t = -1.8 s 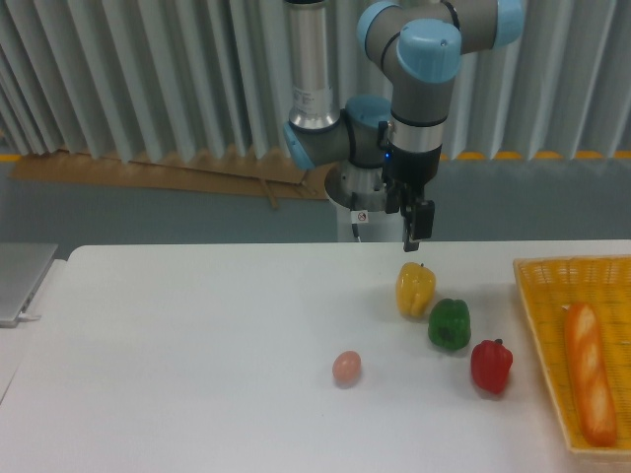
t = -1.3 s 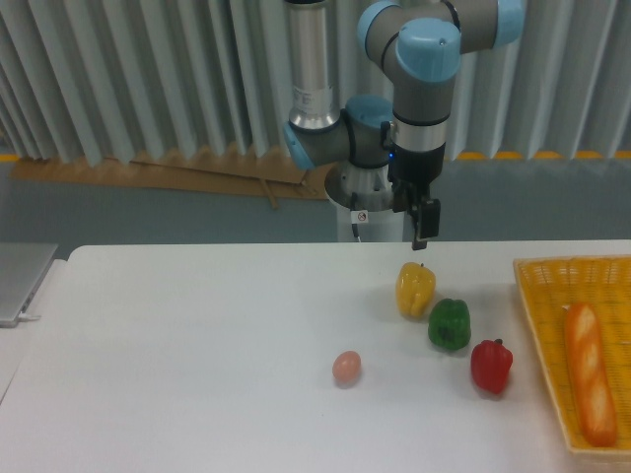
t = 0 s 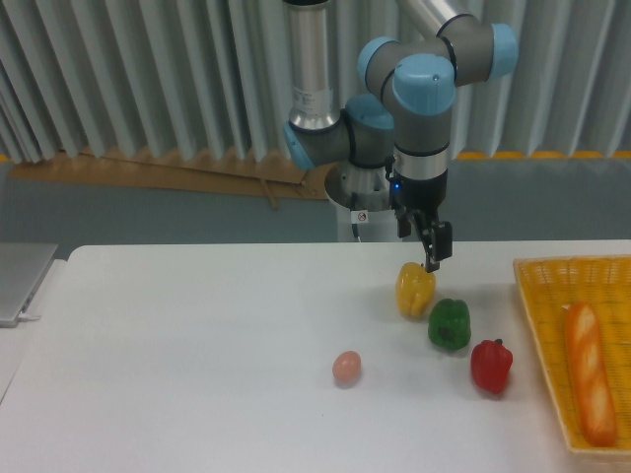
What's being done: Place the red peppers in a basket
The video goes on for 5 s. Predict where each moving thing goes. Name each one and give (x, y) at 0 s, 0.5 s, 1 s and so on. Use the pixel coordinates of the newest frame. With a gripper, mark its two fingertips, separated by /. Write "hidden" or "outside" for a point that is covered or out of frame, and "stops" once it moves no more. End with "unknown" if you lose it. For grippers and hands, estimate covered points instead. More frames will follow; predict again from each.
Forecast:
gripper: (431, 270)/(405, 239) (485, 253)/(451, 226) (472, 261)/(435, 236) (481, 280)/(436, 259) (478, 298)/(429, 280) (489, 326)/(436, 312) (511, 348)/(456, 335) (541, 362)/(485, 349) (537, 365)/(482, 352) (528, 365)/(473, 351) (526, 366)/(472, 351)

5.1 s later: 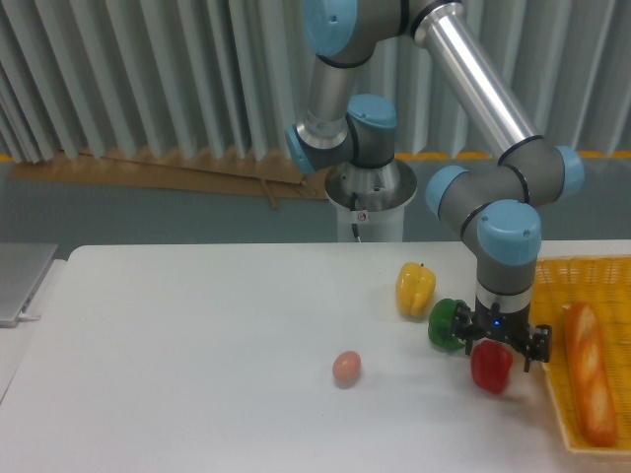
red bell pepper: (491, 367) (492, 367) (494, 370) (495, 370) (495, 370) (496, 370) (496, 367) (492, 354) (483, 343) (503, 335) (530, 327)
gripper: (526, 366)/(472, 351) (527, 375)/(474, 359) (529, 382)/(476, 366) (525, 378)/(474, 360) (521, 378)/(471, 359) (511, 378)/(480, 366) (511, 376)/(481, 365) (509, 364)/(479, 353) (492, 355)/(465, 343) (507, 344)/(481, 330) (531, 339)/(507, 324)

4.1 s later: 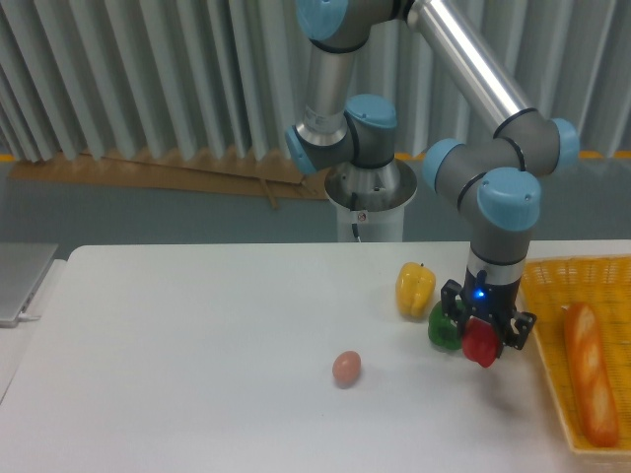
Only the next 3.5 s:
red bell pepper: (481, 341) (509, 333) (536, 325) (555, 327) (572, 333) (580, 338) (573, 343) (569, 346)
gripper: (492, 352)/(465, 339) (511, 343)/(484, 329) (541, 337)/(517, 321) (584, 335)/(562, 318) (586, 346)/(570, 326) (594, 351)/(574, 324) (600, 355)/(569, 317) (565, 340)/(537, 302)

